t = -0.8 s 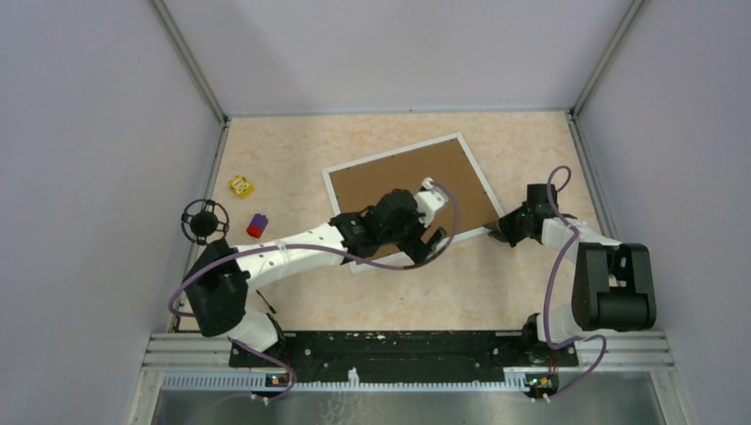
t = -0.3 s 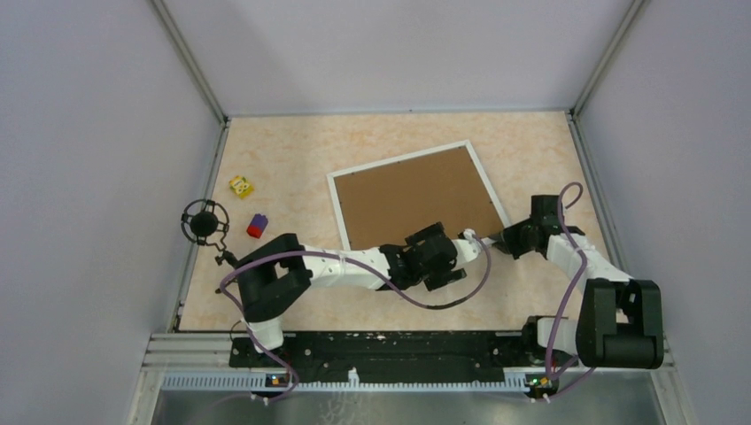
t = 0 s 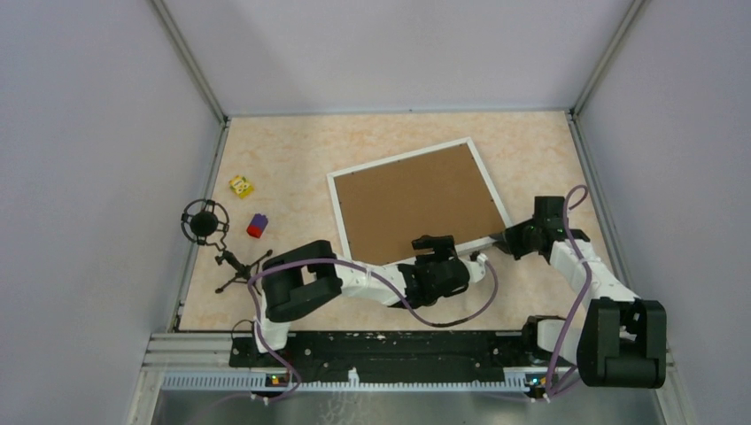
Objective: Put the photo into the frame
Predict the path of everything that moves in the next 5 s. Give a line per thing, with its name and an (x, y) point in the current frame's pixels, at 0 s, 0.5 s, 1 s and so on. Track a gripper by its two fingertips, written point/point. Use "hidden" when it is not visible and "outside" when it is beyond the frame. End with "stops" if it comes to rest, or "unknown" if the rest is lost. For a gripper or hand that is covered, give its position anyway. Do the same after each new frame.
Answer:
white picture frame with sunset photo: (415, 202) (406, 195) (402, 193) (402, 192) (400, 192) (402, 190) (404, 189) (405, 185) (412, 181) (420, 183) (413, 195)
robot's left gripper: (425, 236)/(434, 263) (416, 229)/(417, 230) (412, 178)/(434, 203) (389, 207)/(414, 231) (401, 214)/(423, 240) (406, 229)/(427, 254) (407, 220)/(418, 240) (406, 222)/(407, 229) (423, 191)/(425, 199) (432, 165)/(437, 175) (414, 145)/(423, 152)
robot's right gripper: (493, 239)/(494, 240) (498, 213)/(501, 223) (511, 154)/(531, 179) (473, 213)/(483, 236) (476, 229)/(477, 232) (479, 232)/(480, 233) (476, 231)/(476, 232) (477, 219)/(477, 219) (523, 123)/(541, 145) (553, 128)/(577, 151) (543, 123)/(567, 151)

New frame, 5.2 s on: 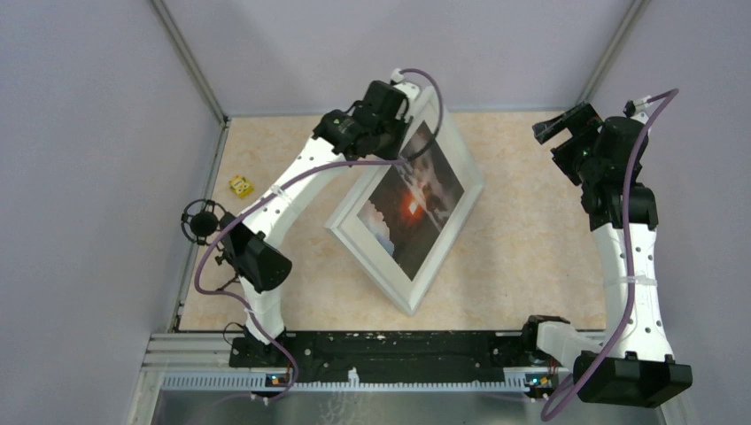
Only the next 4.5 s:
white picture frame with sunset photo: (408, 201) (402, 207) (419, 207) (441, 212) (441, 212) (443, 207) (454, 192) (477, 171) (482, 166) (482, 166)
robot's left gripper: (387, 146)/(396, 150) (351, 177)/(358, 175) (367, 210)/(372, 204) (370, 239)/(391, 220) (334, 181)/(359, 187) (323, 174)/(351, 188) (324, 173)/(353, 189) (325, 172)/(356, 190) (300, 135)/(340, 147) unknown
robot's right gripper: (538, 126)/(562, 154) (527, 138)/(552, 163) (495, 164)/(521, 184) (446, 205)/(478, 203) (398, 252)/(410, 237) (404, 251)/(408, 246) (460, 230)/(461, 229) (497, 219)/(499, 203) (470, 162)/(509, 141) unknown

